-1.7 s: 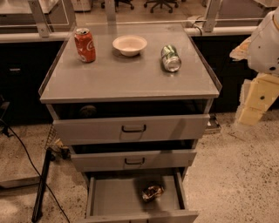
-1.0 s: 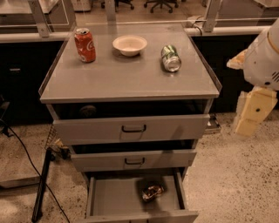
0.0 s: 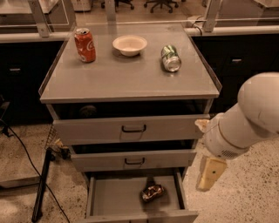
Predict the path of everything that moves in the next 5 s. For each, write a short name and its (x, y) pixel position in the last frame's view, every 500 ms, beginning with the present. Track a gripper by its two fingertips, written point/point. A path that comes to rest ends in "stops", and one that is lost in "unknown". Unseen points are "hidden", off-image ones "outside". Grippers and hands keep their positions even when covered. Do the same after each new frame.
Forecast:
gripper with yellow fingers: (195, 122)/(201, 189) (190, 133)/(194, 198) (187, 140)/(191, 204) (185, 147)/(190, 209) (185, 156)/(188, 212) (185, 164)/(186, 216) (183, 169)/(184, 218) (181, 171)/(182, 220) (179, 176)/(179, 221) (175, 179)/(175, 221) (174, 179)/(174, 221)

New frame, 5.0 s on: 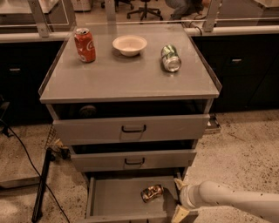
gripper with yellow fingers: (174, 179)/(174, 221) (168, 175)/(168, 216) (163, 175)/(163, 211) (160, 176)/(160, 208) (160, 177)/(159, 208) (158, 179)/(157, 206) (156, 180)/(156, 206) (154, 181)/(154, 206) (151, 182)/(151, 206) (151, 184)/(150, 203) (150, 186)/(150, 200)

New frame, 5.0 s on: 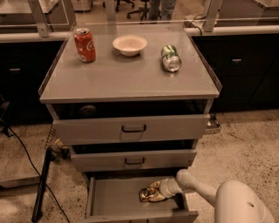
crushed copper-orange can: (150, 194) (150, 195) (150, 196) (150, 194) (150, 189) (151, 185) (151, 182) (151, 177) (150, 167) (150, 164) (147, 153)
gripper with yellow fingers: (150, 186)/(150, 200) (150, 187)/(149, 201) (149, 188)/(149, 202) (149, 187)/(149, 201) (149, 182)/(149, 196) (150, 177)/(149, 192) (150, 174)/(149, 189) (151, 168)/(149, 184) (151, 158)/(149, 176) (150, 155)/(148, 174) (148, 143)/(146, 162)

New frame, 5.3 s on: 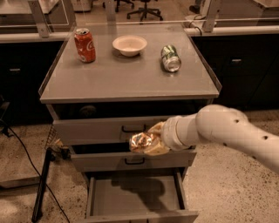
crushed copper-orange can: (146, 142) (143, 125) (138, 112) (133, 102) (128, 91) (120, 80) (114, 72) (112, 70) (113, 70) (114, 74) (113, 74)
gripper with yellow fingers: (147, 132)/(144, 152) (145, 115)/(142, 136) (141, 101)/(138, 124) (135, 90)/(133, 113) (130, 79)/(127, 101) (120, 68)/(117, 89) (113, 61)/(111, 81) (111, 59)/(110, 78) (112, 60)/(110, 78) (113, 64)/(111, 81) (112, 64)/(110, 81)

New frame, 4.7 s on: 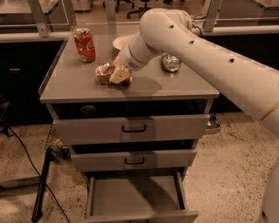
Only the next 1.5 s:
gripper with yellow fingers: (112, 64)/(110, 81) (112, 64)/(110, 81) (113, 63)/(111, 79) (113, 55)/(112, 90)

